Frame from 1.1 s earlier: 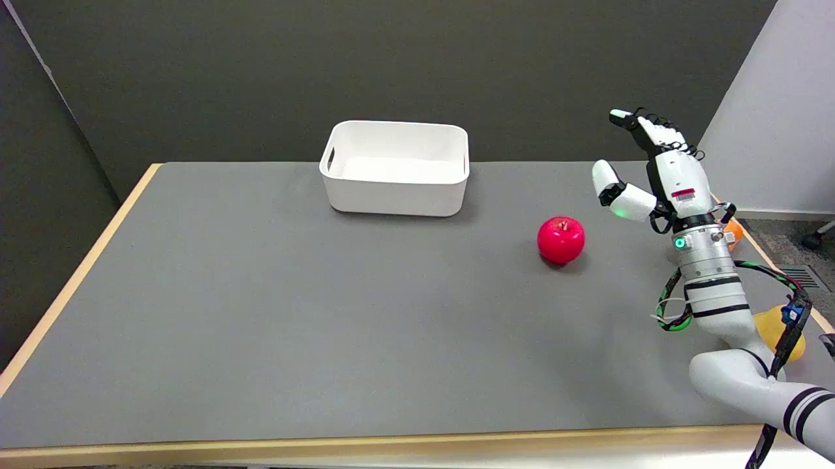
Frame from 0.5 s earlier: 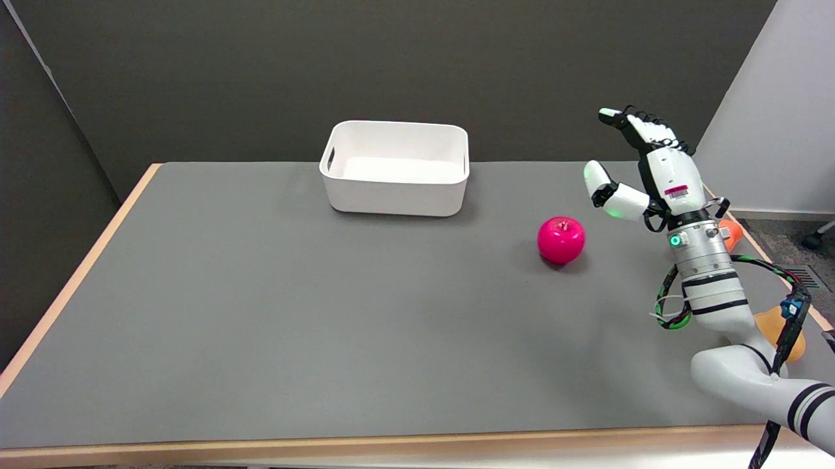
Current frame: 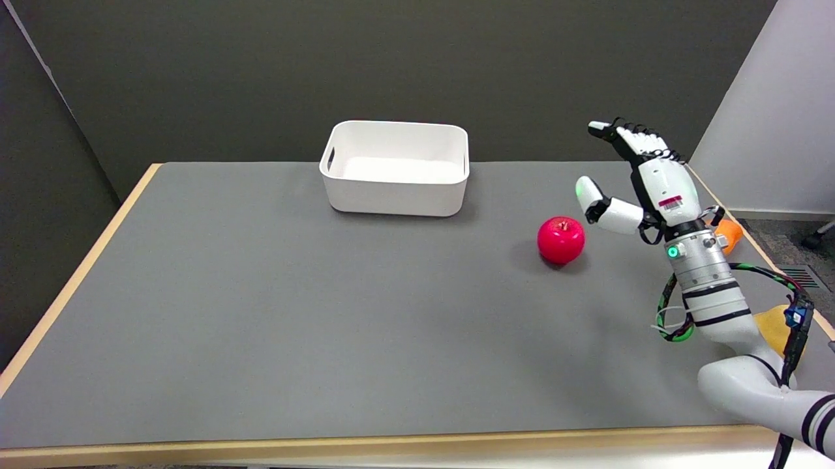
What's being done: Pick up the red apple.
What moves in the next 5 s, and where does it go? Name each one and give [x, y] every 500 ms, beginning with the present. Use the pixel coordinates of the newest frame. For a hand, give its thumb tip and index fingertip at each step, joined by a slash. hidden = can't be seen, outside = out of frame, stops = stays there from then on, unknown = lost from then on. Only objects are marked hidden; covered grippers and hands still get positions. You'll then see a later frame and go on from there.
red apple: [561, 240] [561, 240] [561, 240] [561, 240] [561, 240] [561, 240] [561, 240] [561, 240] [559, 241] [552, 231] [540, 212]
white robot hand: [583, 180]/[591, 125] [590, 197]/[601, 137] [600, 208]/[611, 147] [593, 218]/[604, 159] [566, 224]/[577, 172] [551, 228]/[562, 181] [541, 235]/[553, 190] [533, 240]/[544, 197] [532, 248]/[535, 209] [524, 241]/[526, 205] [508, 224]/[517, 187]

